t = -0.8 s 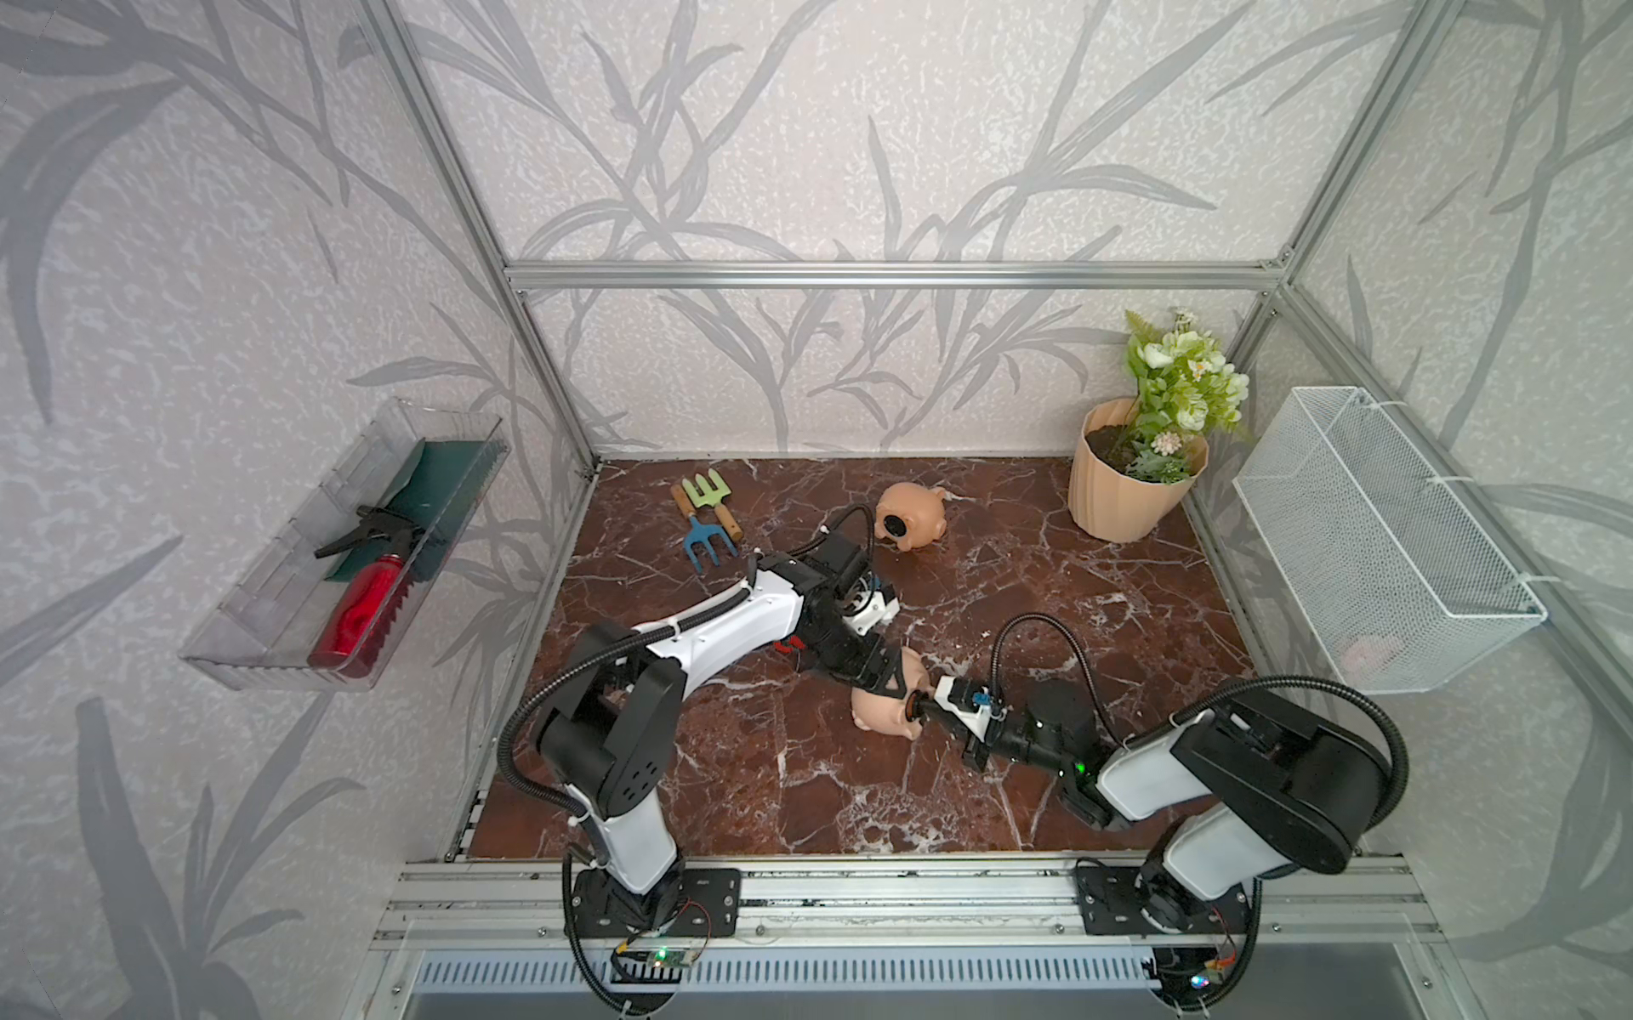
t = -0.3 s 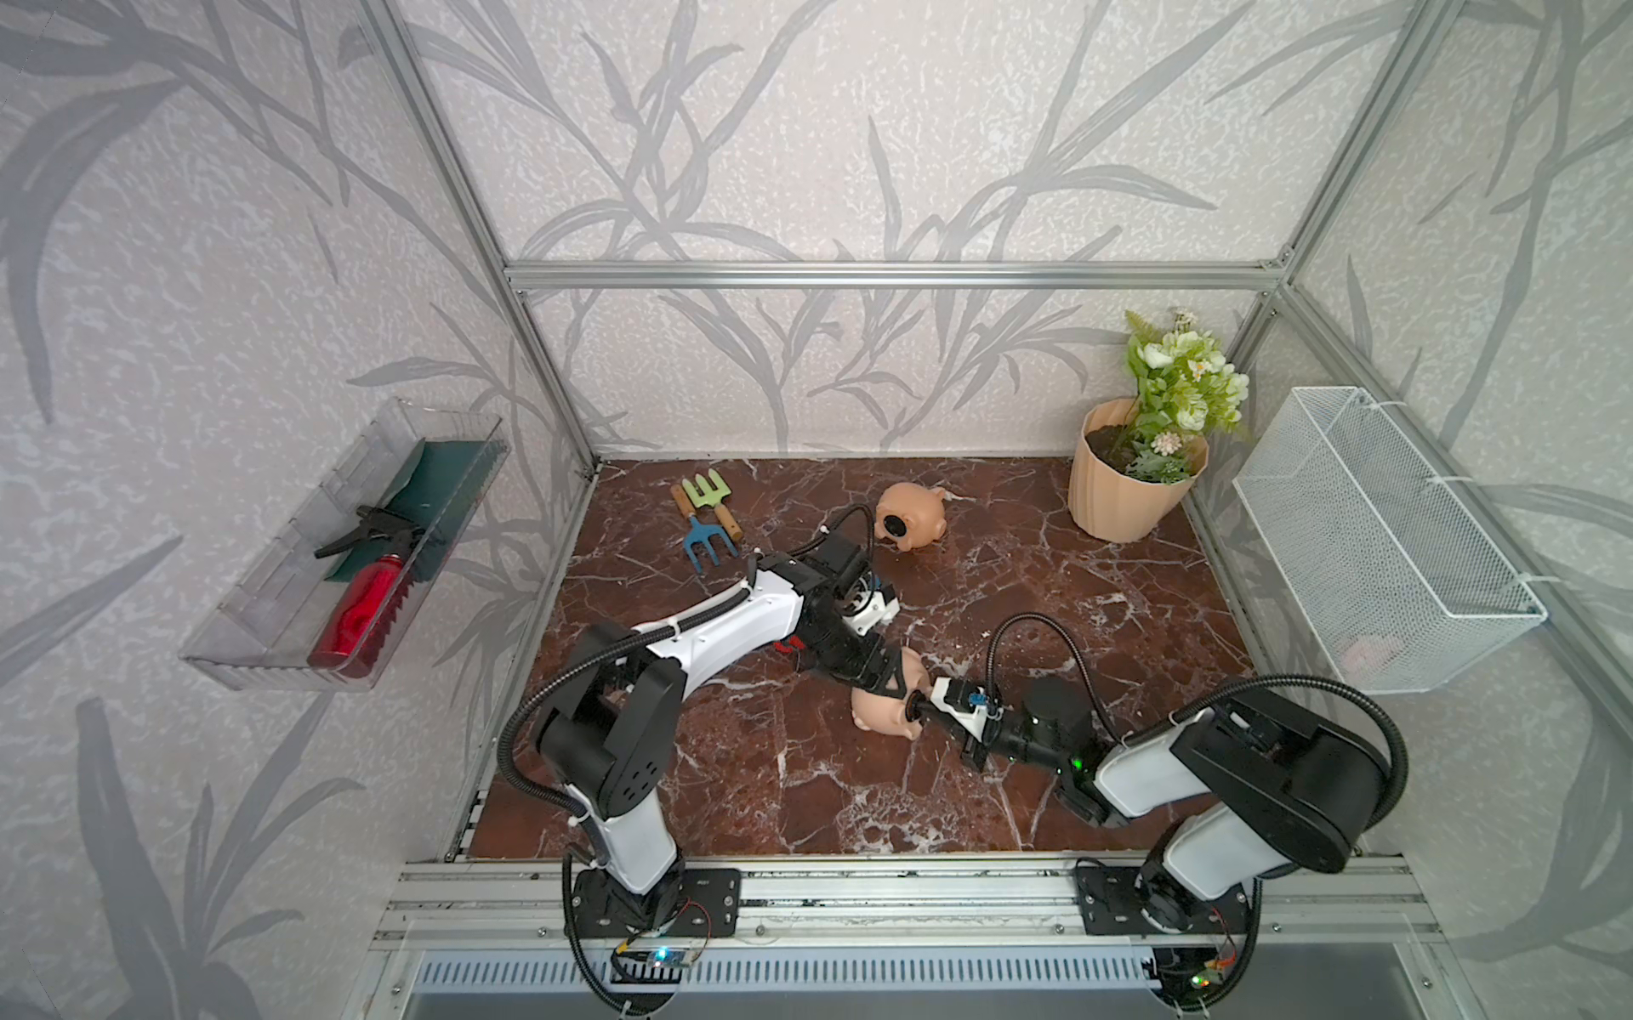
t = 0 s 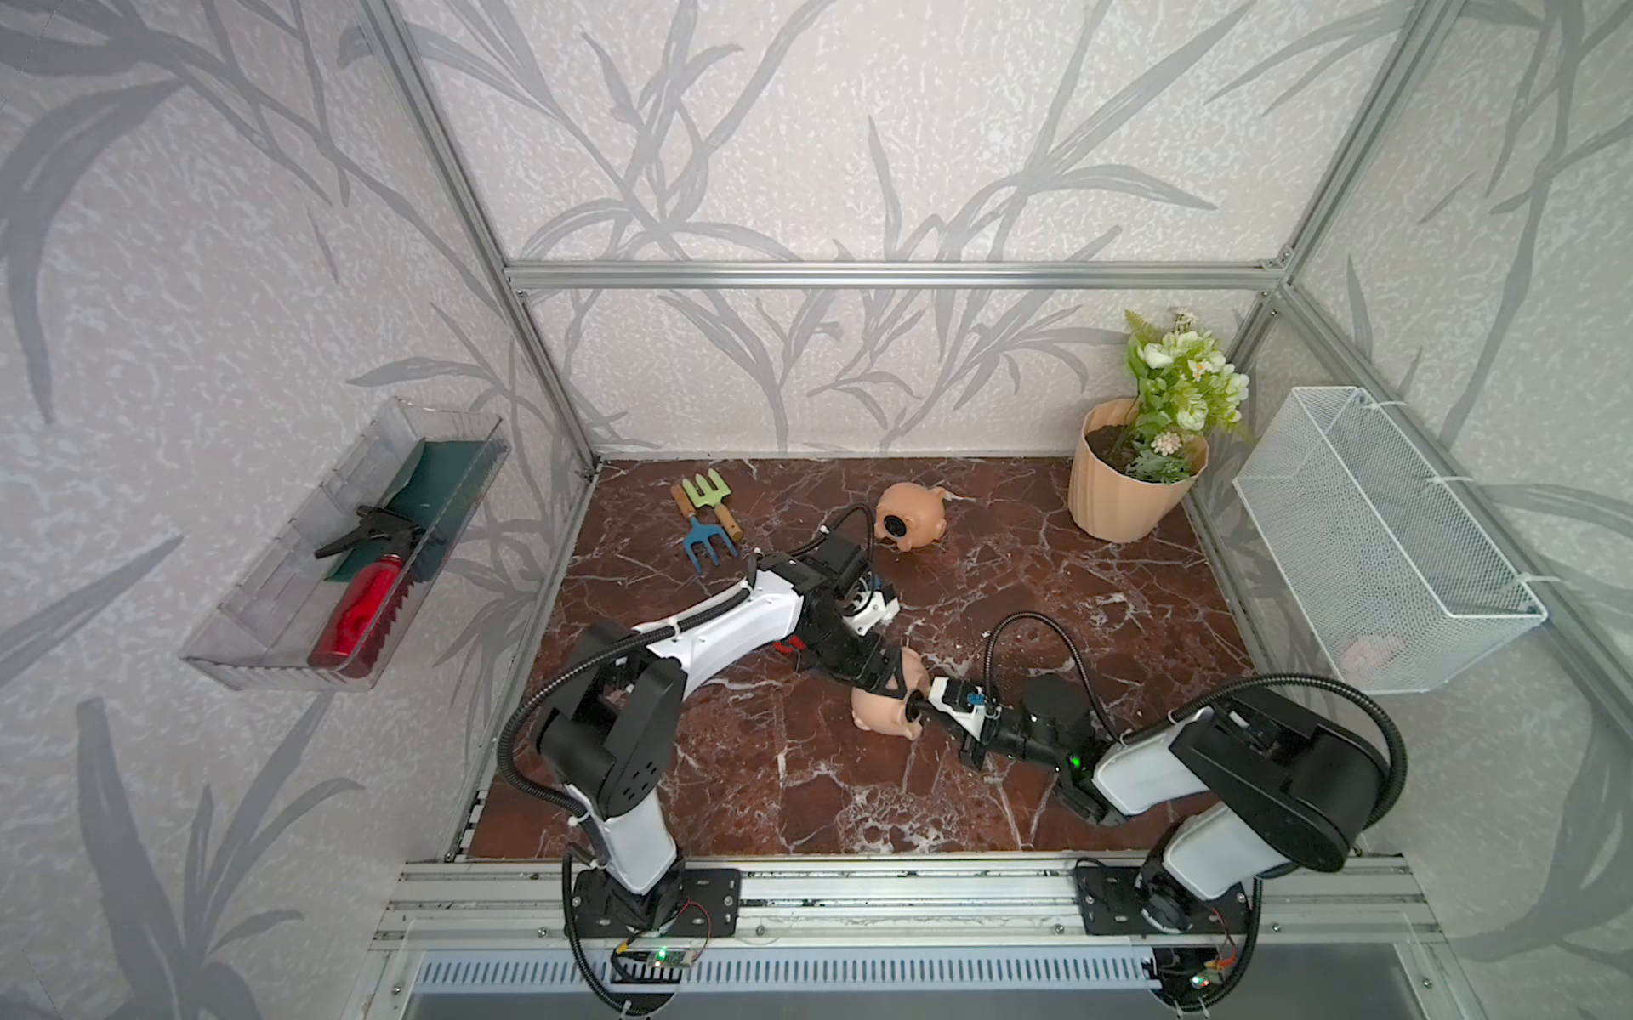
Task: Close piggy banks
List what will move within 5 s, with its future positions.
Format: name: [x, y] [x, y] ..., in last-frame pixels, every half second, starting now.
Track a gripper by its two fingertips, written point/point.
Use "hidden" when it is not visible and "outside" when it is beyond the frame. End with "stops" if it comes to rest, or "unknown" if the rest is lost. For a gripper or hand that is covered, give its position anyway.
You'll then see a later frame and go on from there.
left gripper: [883, 696]/[906, 683] [883, 696]/[906, 683] [883, 696]/[906, 683] [881, 694]/[904, 683] [880, 694]/[903, 683] [880, 694]/[903, 683] [880, 693]/[903, 683] [880, 692]/[903, 681] [882, 689]/[907, 679] [883, 685]/[908, 673] [841, 656]/[865, 643]
right gripper: [916, 709]/[919, 696] [914, 709]/[916, 696] [914, 709]/[916, 696] [912, 709]/[914, 696] [911, 709]/[914, 696] [911, 710]/[914, 696] [911, 711]/[914, 696] [909, 709]/[914, 694] [916, 709]/[925, 686] [939, 692]/[949, 674] [969, 667]/[978, 652]

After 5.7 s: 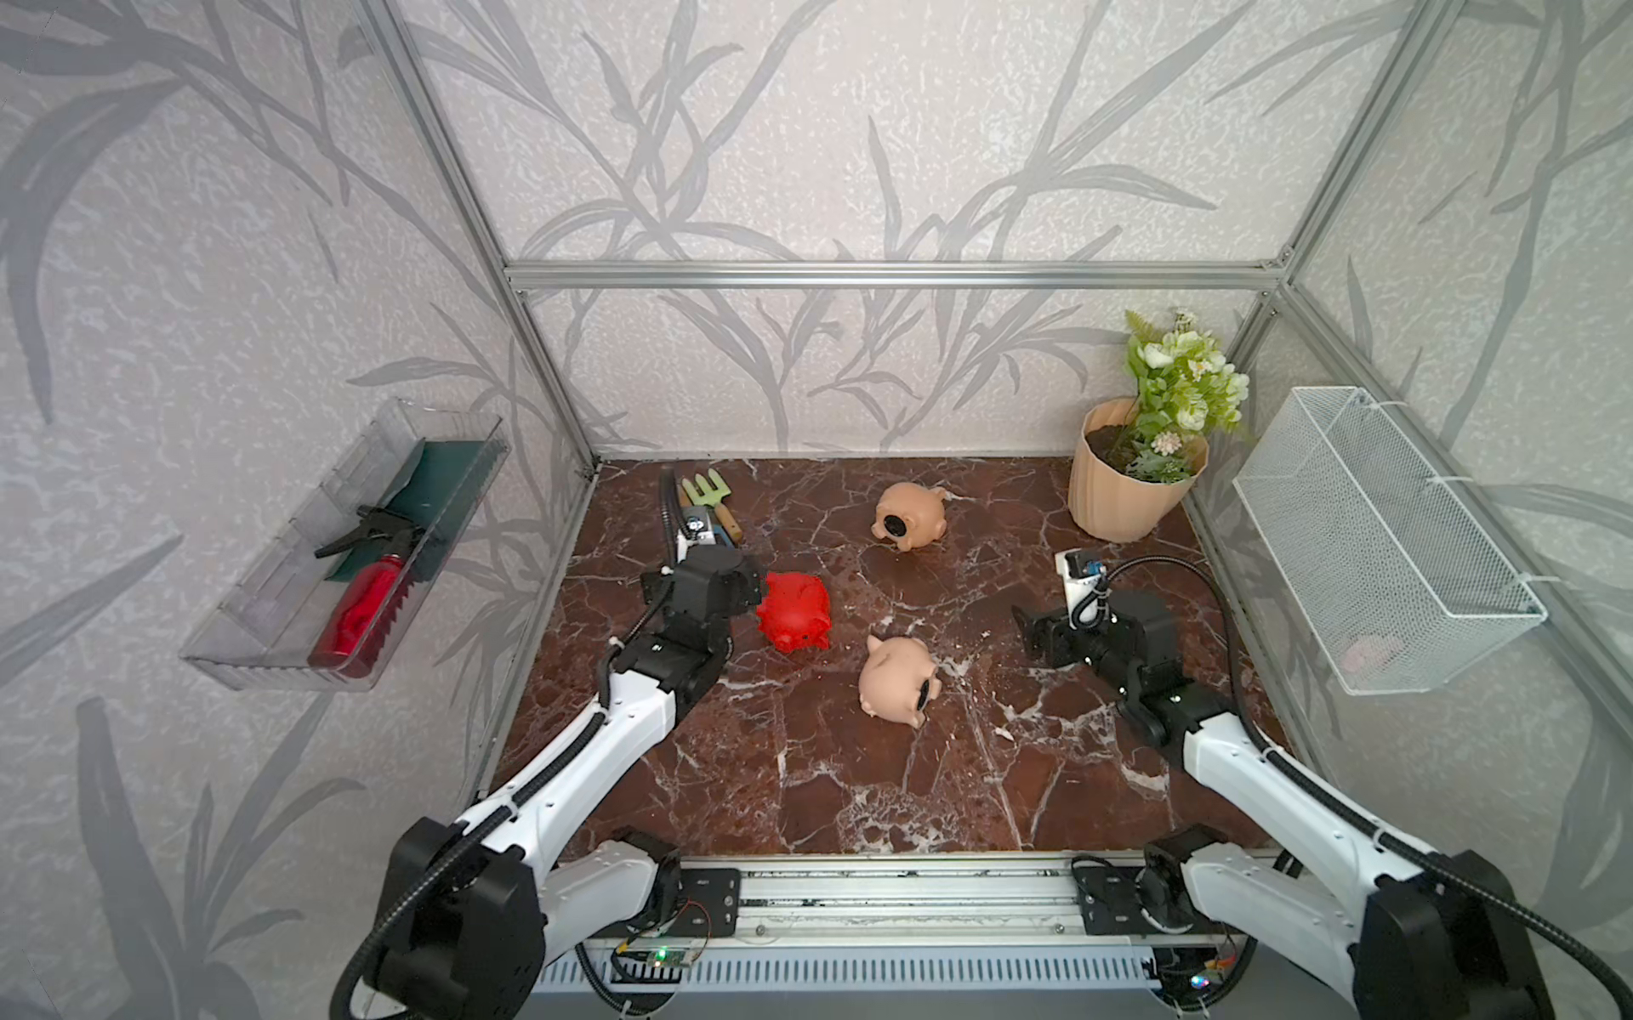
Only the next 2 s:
left gripper: [743, 592]/[763, 579] [577, 664]/[595, 649] [608, 642]/[627, 629] [693, 620]/[708, 605] [699, 622]/[712, 607]
right gripper: [1016, 627]/[1021, 609] [1064, 627]/[1065, 602] [1058, 628]/[1058, 602] [1046, 630]/[1044, 604] [1046, 630]/[1044, 604]

